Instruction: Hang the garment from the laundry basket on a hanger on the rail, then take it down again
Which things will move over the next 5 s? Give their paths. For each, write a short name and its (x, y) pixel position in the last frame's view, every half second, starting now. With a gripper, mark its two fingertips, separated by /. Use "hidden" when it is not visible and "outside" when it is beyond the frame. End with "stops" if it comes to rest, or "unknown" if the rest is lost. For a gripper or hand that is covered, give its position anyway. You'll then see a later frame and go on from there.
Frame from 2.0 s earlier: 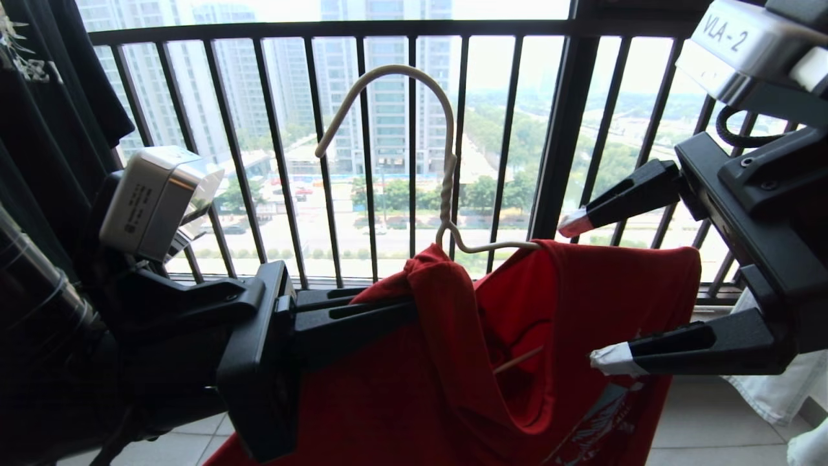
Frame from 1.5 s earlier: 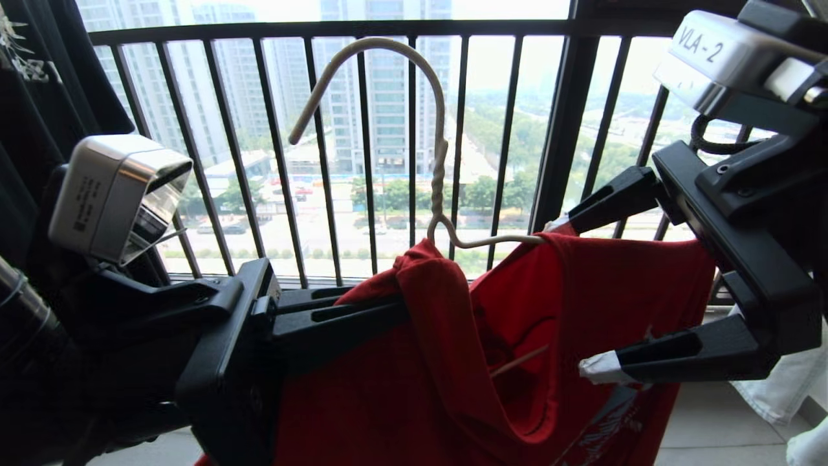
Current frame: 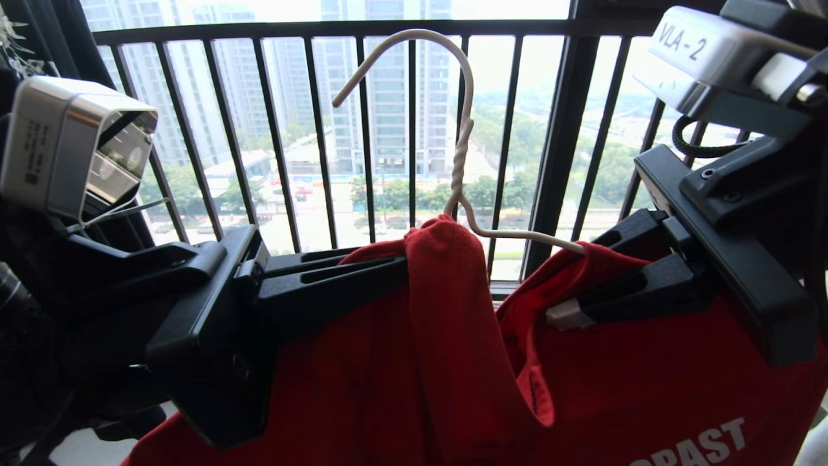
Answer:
red printed T-shirt: (492, 370) (495, 366) (507, 375) (535, 364) (565, 342) (599, 311) (622, 294) (642, 282) (663, 270) (684, 260) (690, 270)
white wire hanger: (455, 238) (458, 236) (461, 246) (478, 231) (499, 204) (544, 151) (597, 127) (652, 111) (705, 97) (754, 93) (761, 115)
robot's left gripper: (412, 250)/(417, 256) (416, 238)/(421, 243) (402, 235)/(437, 275) (361, 201)/(408, 254) (330, 179)/(355, 211) (241, 186)/(242, 188) (153, 153)/(153, 154) (162, 156)/(163, 156) (201, 161)/(203, 161) (212, 163)/(214, 163) (211, 163)/(213, 163)
robot's right gripper: (547, 321)/(540, 298) (549, 318)/(543, 295) (549, 309)/(547, 301) (562, 292)/(560, 284) (579, 264)/(578, 258) (597, 197)/(598, 192) (654, 169)/(656, 167) (677, 160)/(680, 158) (744, 153)/(749, 151) (795, 151)/(800, 150) (817, 177)/(822, 176)

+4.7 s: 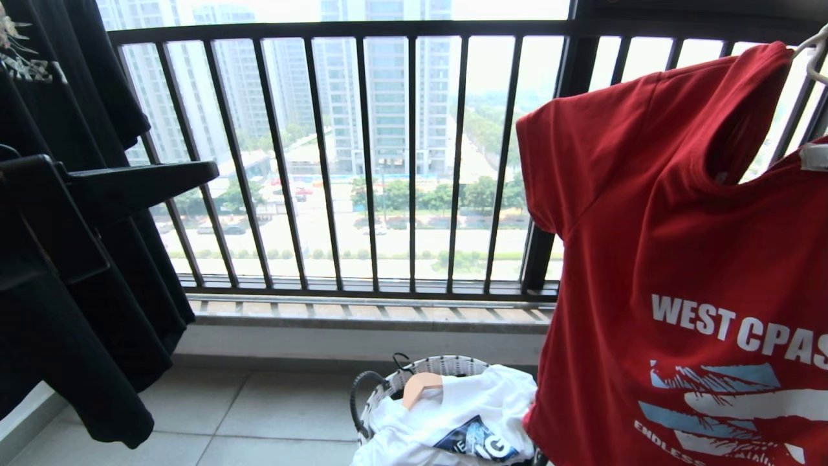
red printed T-shirt: (686, 265) (693, 274) (701, 282) (700, 294) (703, 298) (705, 300) (705, 303) (705, 307) (686, 311) (654, 314) (610, 315)
white wire hanger: (761, 101) (762, 128) (763, 155) (766, 177) (768, 186) (770, 192) (770, 198) (770, 205) (754, 189) (710, 172) (630, 172)
robot's left gripper: (212, 163)/(214, 163) (210, 164)/(212, 164) (212, 167)/(214, 167) (217, 176)/(219, 176) (180, 203)/(182, 204) (149, 193)/(150, 194) (144, 195)/(146, 197) (145, 197)/(146, 198) (151, 201)/(153, 202) (178, 213)/(180, 215) (182, 213)/(183, 214)
robot's right gripper: (803, 162)/(808, 160) (822, 191)/(827, 189) outside outside outside outside outside outside outside (735, 258)/(739, 256) (632, 243)/(636, 241)

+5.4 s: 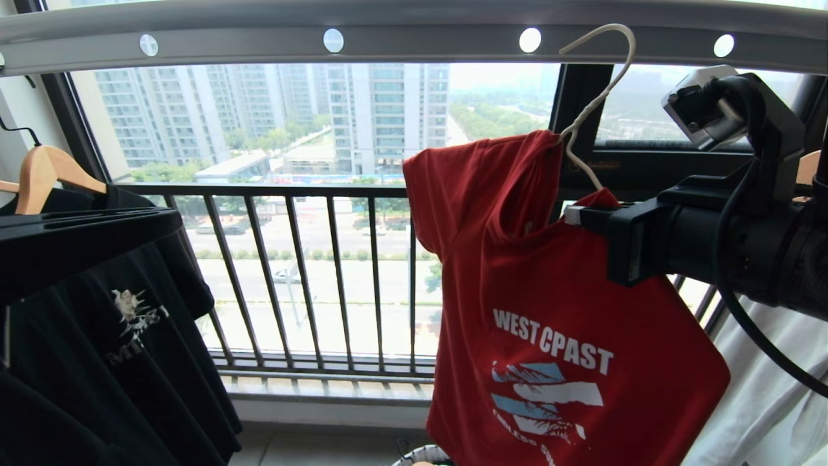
red printed T-shirt: (559, 313) (538, 305) (529, 299) (527, 303) (522, 308) (517, 316) (516, 320) (515, 323) (507, 315) (514, 314) (526, 322)
white wire hanger: (572, 162) (547, 154) (540, 147) (532, 155) (525, 167) (524, 174) (522, 178) (520, 181) (515, 178) (521, 178) (529, 181)
robot's left gripper: (183, 213)/(184, 214) (192, 216)/(194, 218) (192, 217)/(194, 218) (186, 213)/(188, 215) (177, 209)/(179, 210) (185, 213)/(187, 215) (200, 224)/(202, 225) (234, 249)/(236, 251) (269, 267)/(271, 268) (281, 276)/(283, 278) (282, 276)/(284, 278)
robot's right gripper: (572, 217)/(577, 215) (543, 202)/(548, 201) (540, 189)/(544, 188) (538, 194)/(543, 193) (530, 209)/(534, 207) (523, 220)/(565, 203) (558, 244)/(623, 218) (618, 243)/(658, 227) (647, 215)/(649, 214) (600, 194)/(602, 194) (559, 177)/(587, 168)

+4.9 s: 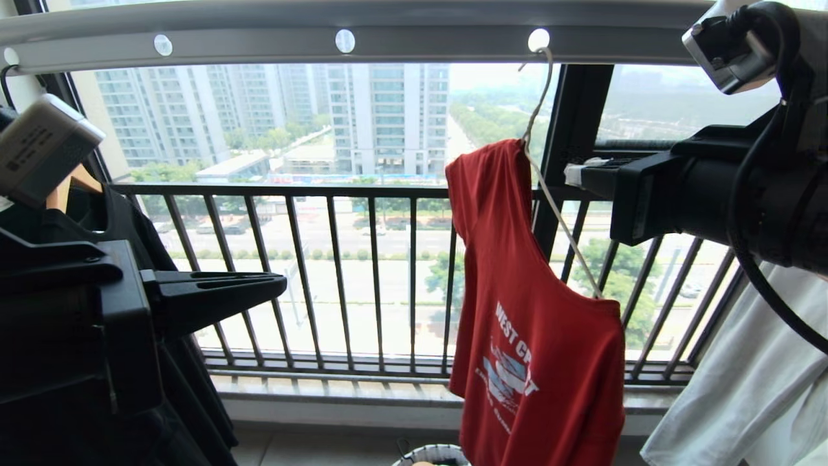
red printed T-shirt: (530, 321) (513, 323) (507, 324) (508, 321) (505, 318) (490, 321) (494, 313) (493, 309) (501, 301) (498, 311) (493, 319)
white wire hanger: (532, 180) (522, 184) (517, 185) (518, 183) (519, 178) (518, 175) (505, 176) (489, 178) (475, 175) (474, 178) (501, 182)
robot's left gripper: (282, 276)/(284, 278) (285, 278)/(287, 279) (286, 278)/(288, 280) (286, 278)/(288, 280) (298, 285)/(300, 287) (330, 295)/(332, 296) (331, 295)/(333, 297) (329, 294)/(331, 296) stops
robot's right gripper: (573, 177)/(586, 173) (525, 166)/(581, 151) (496, 153)/(567, 137) (495, 134)/(558, 124) (522, 120)/(525, 119) (526, 121)/(528, 121) (523, 125)/(536, 123) (507, 127)/(559, 120) (498, 128)/(566, 118) (494, 137)/(568, 124) (490, 131)/(553, 117)

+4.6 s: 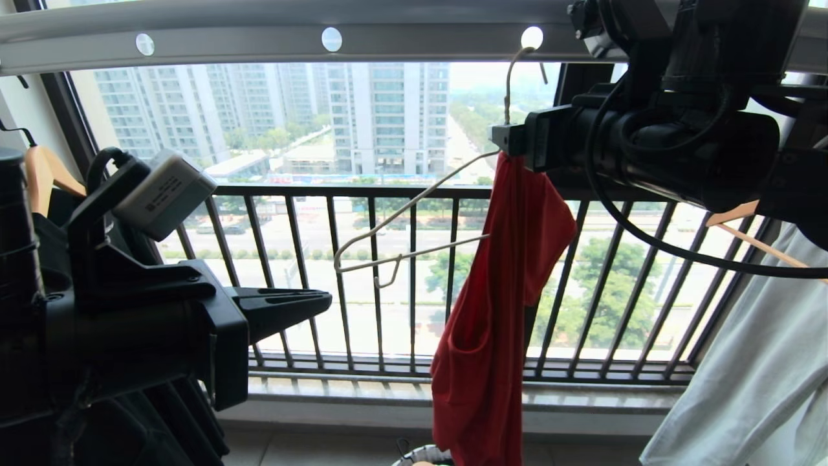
red printed T-shirt: (497, 313) (492, 321) (492, 323) (496, 314) (498, 316) (514, 310) (512, 308) (505, 306) (495, 307) (476, 315) (478, 318)
white wire hanger: (474, 179) (508, 183) (533, 184) (537, 179) (552, 179) (575, 180) (579, 184) (559, 182) (536, 179) (518, 182) (510, 186)
robot's left gripper: (328, 293)/(330, 294) (325, 290)/(327, 292) (323, 288)/(325, 290) (321, 286)/(323, 288) (320, 285)/(322, 287) (321, 285)/(323, 287) (322, 285)/(324, 287) (321, 286)/(324, 288) (319, 284)/(321, 285) (318, 268)/(320, 269) (313, 259)/(316, 260)
robot's right gripper: (492, 135)/(566, 122) (495, 130)/(546, 118) (517, 121)/(521, 120) (520, 118)/(524, 117) (533, 115)/(536, 114) (547, 101)/(551, 100) (552, 95)/(556, 94) (543, 96)/(547, 96) (523, 100)/(527, 99) (510, 109)/(514, 108) (501, 114)/(505, 113)

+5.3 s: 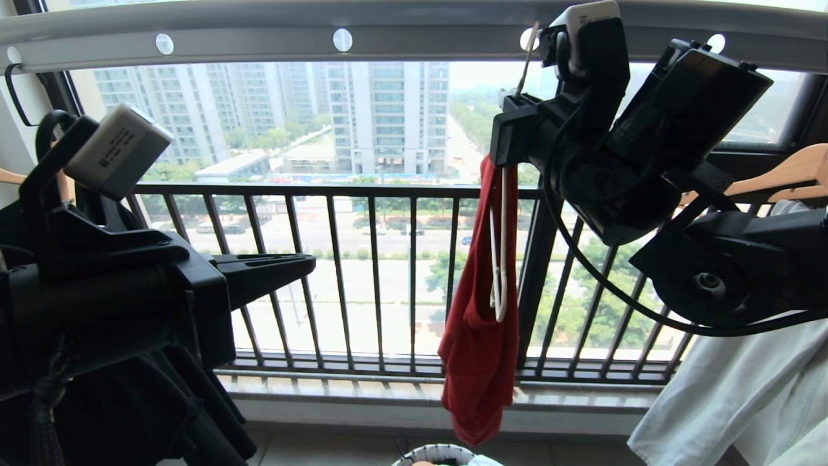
red printed T-shirt: (480, 306) (478, 308) (499, 300) (502, 292) (500, 314) (496, 337) (461, 347) (427, 349) (409, 346) (383, 344) (378, 347)
white wire hanger: (506, 176) (515, 179) (536, 181) (543, 172) (560, 221) (575, 272) (558, 277) (526, 267) (501, 247) (480, 239) (466, 241)
robot's left gripper: (311, 256)/(313, 257) (311, 256)/(313, 257) (311, 256)/(313, 258) (313, 259)/(316, 260) (316, 262)/(318, 264) (302, 275)/(304, 276) (289, 301)/(291, 303) (290, 229)/(292, 229) (269, 194)/(266, 193) (296, 200)/(284, 201) (340, 247)/(327, 260)
robot's right gripper: (505, 98)/(508, 97) (512, 102)/(516, 101) (532, 94)/(536, 93) (539, 76)/(543, 75) (547, 77)/(552, 76) (522, 169)/(525, 167) (511, 163)/(512, 162) (470, 173)/(471, 173) (450, 158)/(450, 158) (423, 149)/(423, 149) (413, 155)/(413, 156)

